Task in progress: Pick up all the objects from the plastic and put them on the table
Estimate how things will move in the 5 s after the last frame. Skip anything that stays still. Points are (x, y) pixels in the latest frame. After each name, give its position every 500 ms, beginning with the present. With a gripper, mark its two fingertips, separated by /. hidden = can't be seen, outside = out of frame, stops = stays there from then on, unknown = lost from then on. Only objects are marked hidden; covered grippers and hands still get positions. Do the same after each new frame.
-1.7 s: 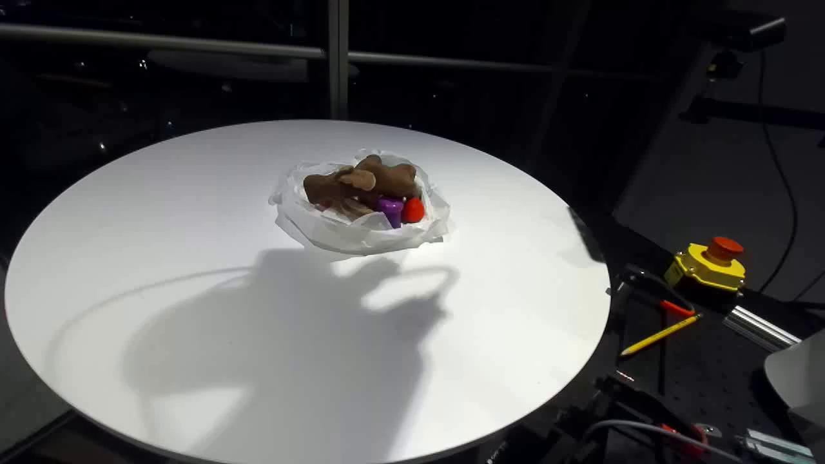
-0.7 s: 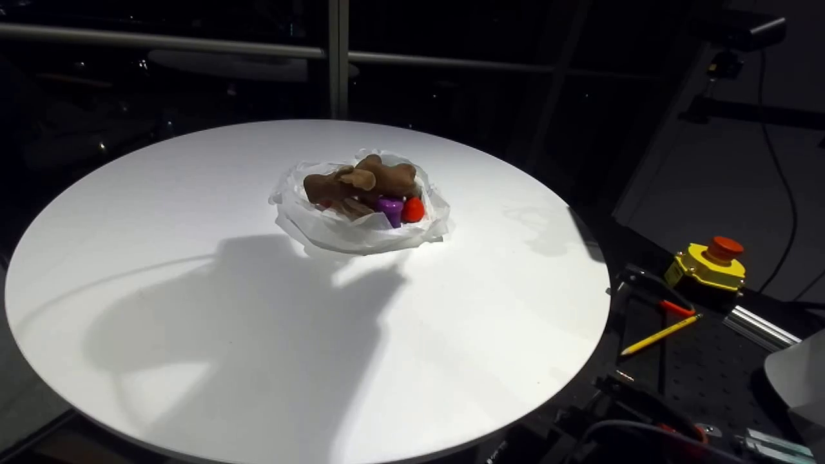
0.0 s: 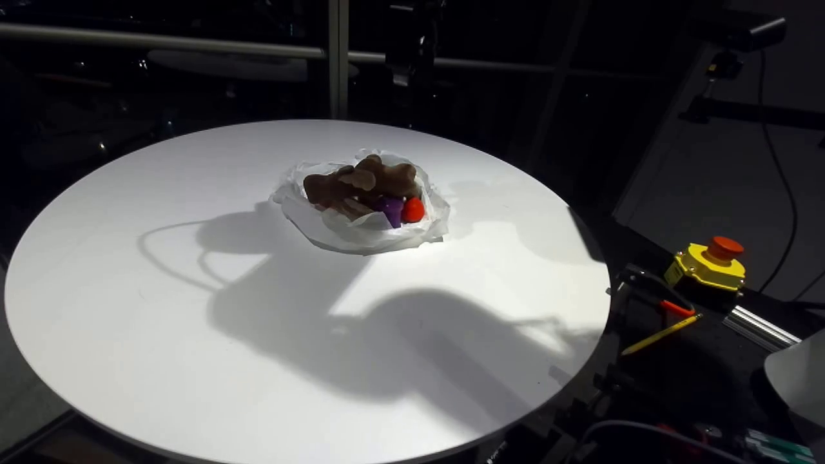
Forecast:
brown plush moose: (363, 186) (363, 186) (362, 187) (362, 173) (362, 160) (412, 154) (463, 149) (500, 151) (482, 173) (467, 174) (467, 174)
gripper: (423, 85)/(404, 104) (402, 153)/(384, 176) (395, 158)/(380, 188) (385, 170)/(376, 190) (382, 160)/(379, 165) (419, 125)/(416, 129) (494, 130)/(489, 133) (513, 147)/(502, 152) (520, 134)/(485, 147) (514, 112)/(470, 124) (468, 116)/(418, 129)

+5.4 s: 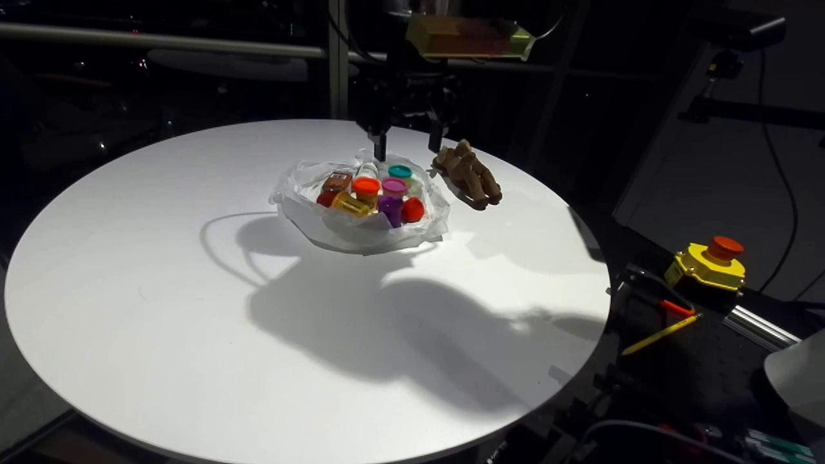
purple plastic sharpener: (389, 213) (389, 213) (389, 213) (390, 211) (391, 210) (395, 212) (398, 222) (397, 276) (396, 294) stops
gripper: (432, 150)/(383, 159) (418, 190)/(372, 200) (419, 200)/(375, 209) (409, 207)/(375, 213) (407, 204)/(384, 208) (419, 178)/(393, 186) (419, 211)/(389, 223) (415, 269)/(388, 284) (410, 232)/(356, 255) (437, 170)/(387, 176) (435, 162)/(391, 165)

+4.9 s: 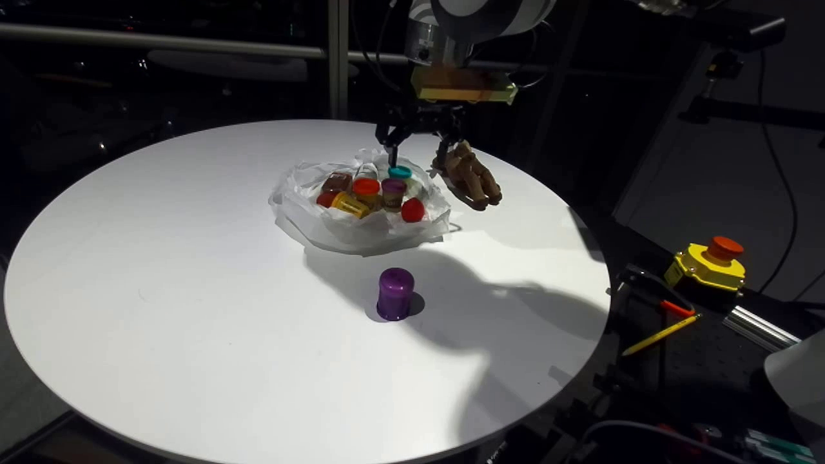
Play-Doh tub with pink lid: (393, 193) (393, 193) (393, 193) (393, 193) (393, 193) (394, 191) (403, 164) (435, 203) (451, 237) (455, 248) (455, 249)
gripper: (439, 162)/(395, 165) (421, 171)/(379, 178) (419, 176)/(383, 190) (416, 184)/(383, 199) (410, 183)/(382, 196) (405, 186)/(387, 195) (412, 156)/(393, 165) (452, 187)/(432, 199) (464, 231)/(443, 243) (474, 229)/(441, 245) (463, 183)/(424, 195)

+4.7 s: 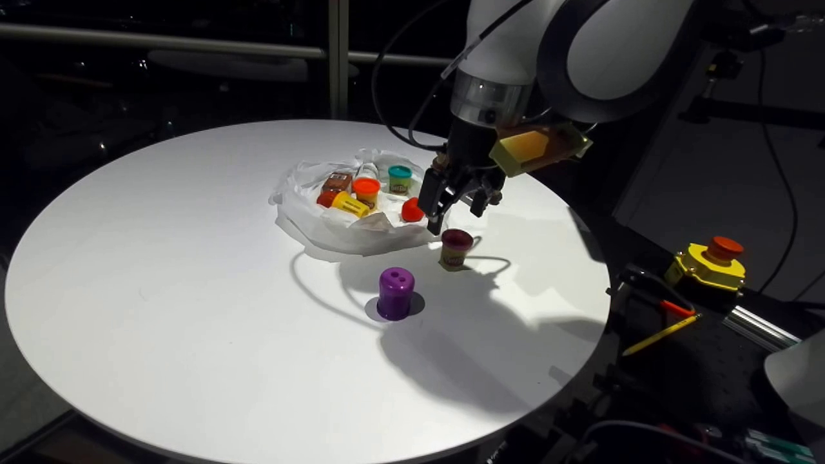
red toy strawberry: (412, 210) (412, 210) (412, 210) (412, 210) (412, 210) (412, 204) (423, 194) (451, 205) (480, 216) (496, 222) (496, 222)
gripper: (474, 214)/(435, 232) (459, 176)/(419, 187) (446, 191)/(406, 203) (437, 197)/(398, 208) (431, 201)/(395, 211) (424, 207)/(404, 212) (434, 179)/(413, 185) (477, 192)/(456, 198) (502, 211)/(480, 215) (509, 218)/(482, 221) (501, 181)/(457, 182)

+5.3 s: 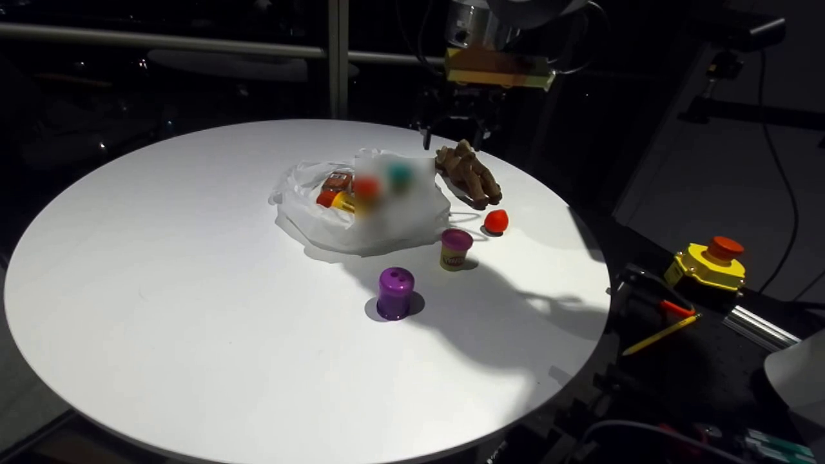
Play-Doh tub with orange lid: (366, 193) (366, 193) (366, 193) (366, 193) (366, 193) (386, 189) (409, 184) (430, 180) (428, 199) (427, 217) (427, 234)
gripper: (475, 148)/(429, 148) (428, 151)/(381, 154) (403, 169)/(359, 174) (390, 175)/(346, 180) (380, 183)/(351, 186) (380, 181)/(356, 183) (407, 144)/(380, 144) (443, 167)/(415, 170) (450, 190)/(425, 197) (436, 194)/(412, 201) (439, 234)/(415, 246)

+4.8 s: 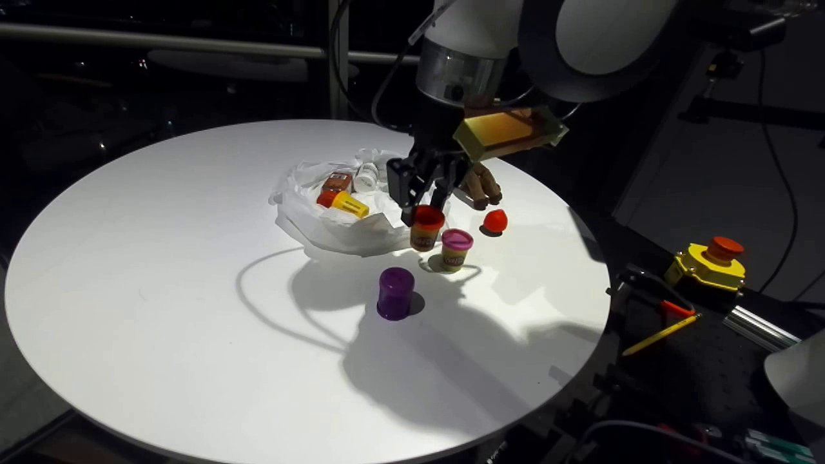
Play-Doh tub with orange lid: (425, 228) (429, 242) (432, 257) (434, 268) stops
yellow toy bottle: (351, 205) (351, 205) (351, 205) (351, 205) (352, 205) (353, 205) (355, 204) (357, 200) (377, 173) (420, 184) (469, 211)
gripper: (432, 211)/(408, 220) (441, 247)/(417, 261) (427, 181)/(385, 197) (411, 166)/(373, 182) (390, 180)/(354, 196) (382, 193)/(347, 210) (368, 200)/(346, 211) (365, 198)/(348, 206) (380, 166)/(361, 170) (456, 188)/(437, 192) (509, 222)/(490, 229)

